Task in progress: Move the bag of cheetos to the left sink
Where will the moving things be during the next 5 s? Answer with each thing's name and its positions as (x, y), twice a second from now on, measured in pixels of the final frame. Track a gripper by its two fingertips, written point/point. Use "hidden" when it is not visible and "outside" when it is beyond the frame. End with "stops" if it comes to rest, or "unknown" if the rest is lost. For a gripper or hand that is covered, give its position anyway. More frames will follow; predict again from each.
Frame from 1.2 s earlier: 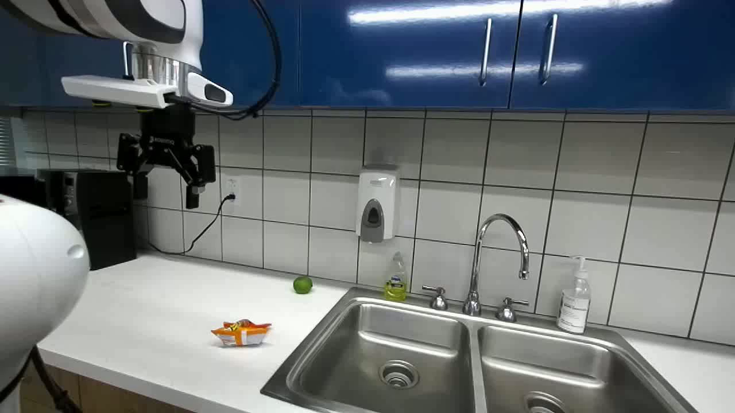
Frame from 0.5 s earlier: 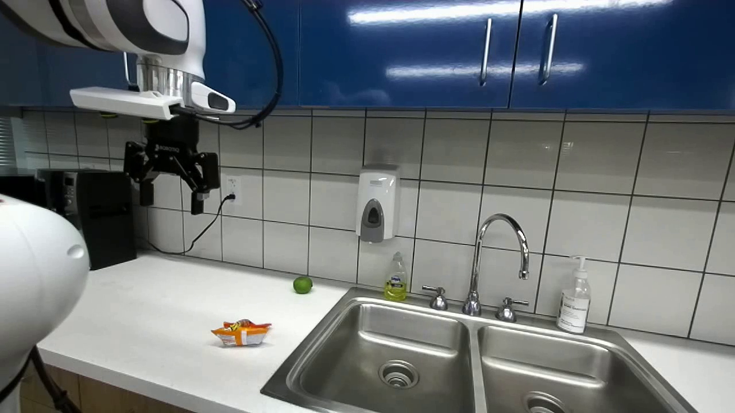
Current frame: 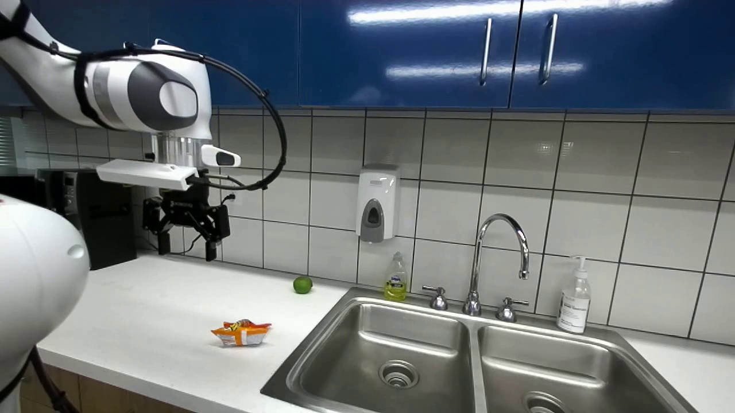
orange Cheetos bag: (241, 334) (241, 334) (241, 334) (241, 334) (241, 334) (241, 334) (241, 334) (241, 334) (241, 334) (240, 331) (242, 319)
gripper: (211, 258)/(166, 253) (223, 278)/(179, 277) (236, 285)/(195, 286) (244, 295)/(205, 296) (249, 312)/(211, 312) (253, 320)/(217, 320) (255, 322)/(220, 322) (252, 326)/(226, 326) (244, 327)/(238, 327) (242, 326)/(241, 326) (244, 310)/(244, 310)

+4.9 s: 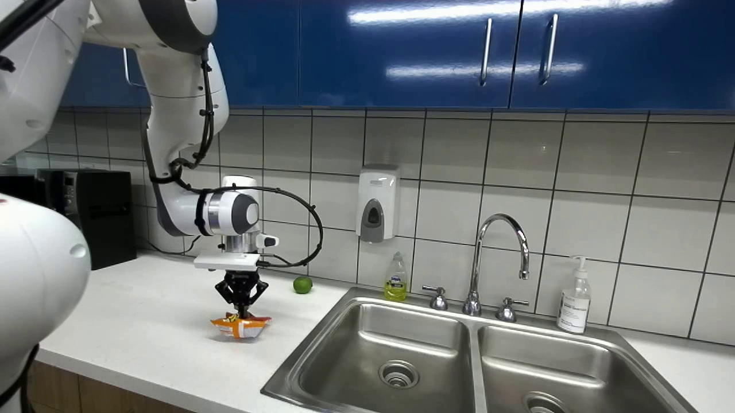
orange Cheetos bag: (241, 326) (245, 299) (267, 292) (310, 299) (349, 310) (368, 343) (375, 386) (374, 407) stops
gripper: (243, 319)/(243, 319) (246, 288)/(246, 288) (267, 284)/(267, 284) (313, 292)/(313, 292) (353, 302)/(352, 302) (372, 336)/(371, 336) (377, 381)/(377, 381) (379, 407)/(375, 404) (388, 399)/(369, 385) (394, 358)/(367, 343) (380, 333)/(350, 321)

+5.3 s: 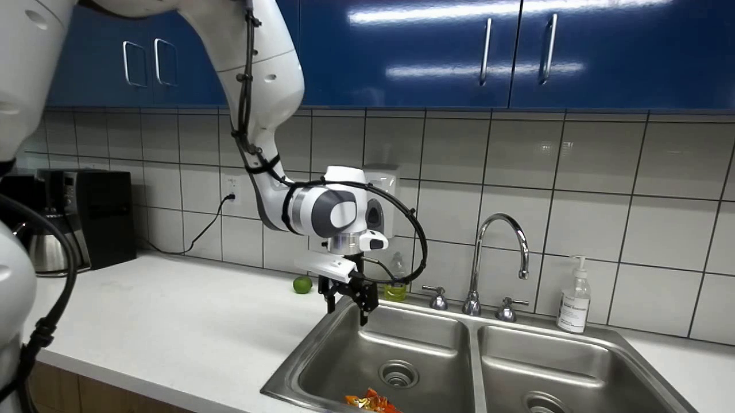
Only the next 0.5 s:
gripper: (364, 324)/(332, 314) (329, 314)/(293, 305)

